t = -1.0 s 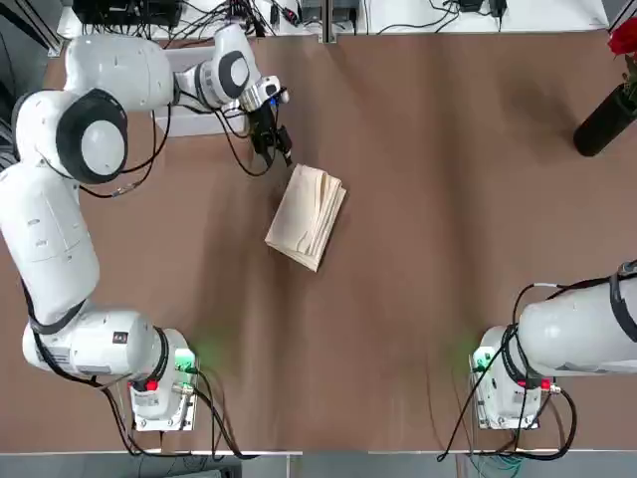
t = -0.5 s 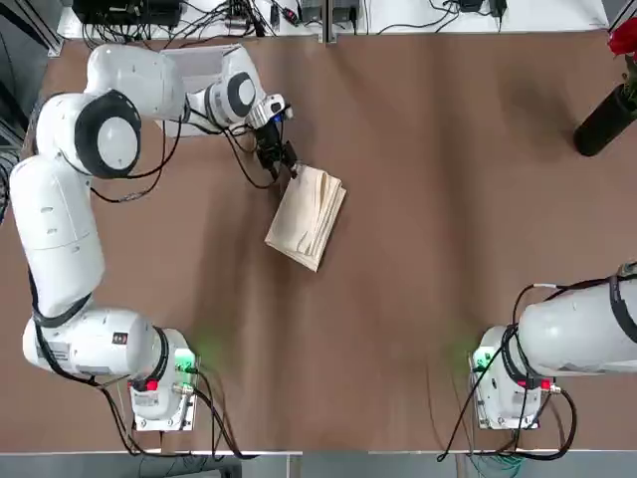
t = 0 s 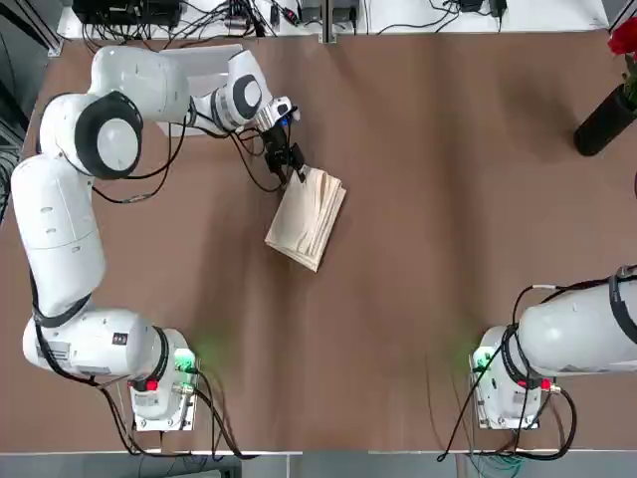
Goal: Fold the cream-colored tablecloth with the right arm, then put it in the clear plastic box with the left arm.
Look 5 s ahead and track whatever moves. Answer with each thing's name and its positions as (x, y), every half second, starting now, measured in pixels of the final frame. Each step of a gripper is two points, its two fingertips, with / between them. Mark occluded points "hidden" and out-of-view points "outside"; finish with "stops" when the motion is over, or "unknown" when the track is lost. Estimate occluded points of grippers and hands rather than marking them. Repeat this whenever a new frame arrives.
cream-colored tablecloth: (307, 216) (307, 216) (307, 216) (313, 222) (313, 221) (293, 202) (255, 169) (210, 128) (182, 97) (183, 84) (179, 59)
left gripper: (304, 181)/(285, 184) (304, 184)/(285, 186) (304, 190)/(286, 191) (303, 202)/(295, 199) (302, 201)/(298, 198) (286, 179)/(282, 177) (252, 144)/(249, 142) (209, 104)/(206, 102) (181, 77)/(178, 76) (182, 62)/(179, 60) (180, 42)/(178, 40)

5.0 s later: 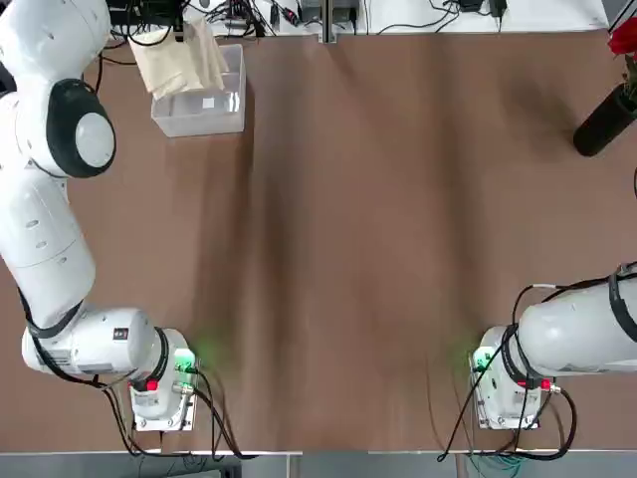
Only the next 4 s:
cream-colored tablecloth: (179, 59) (185, 67) (185, 82) (191, 94) (197, 90) (202, 86) stops
left gripper: (180, 42)/(178, 40) (187, 50)/(185, 48) (188, 65)/(186, 63) (195, 72)/(188, 70) (196, 52)/(181, 50) (198, 33)/(175, 31) outside outside outside

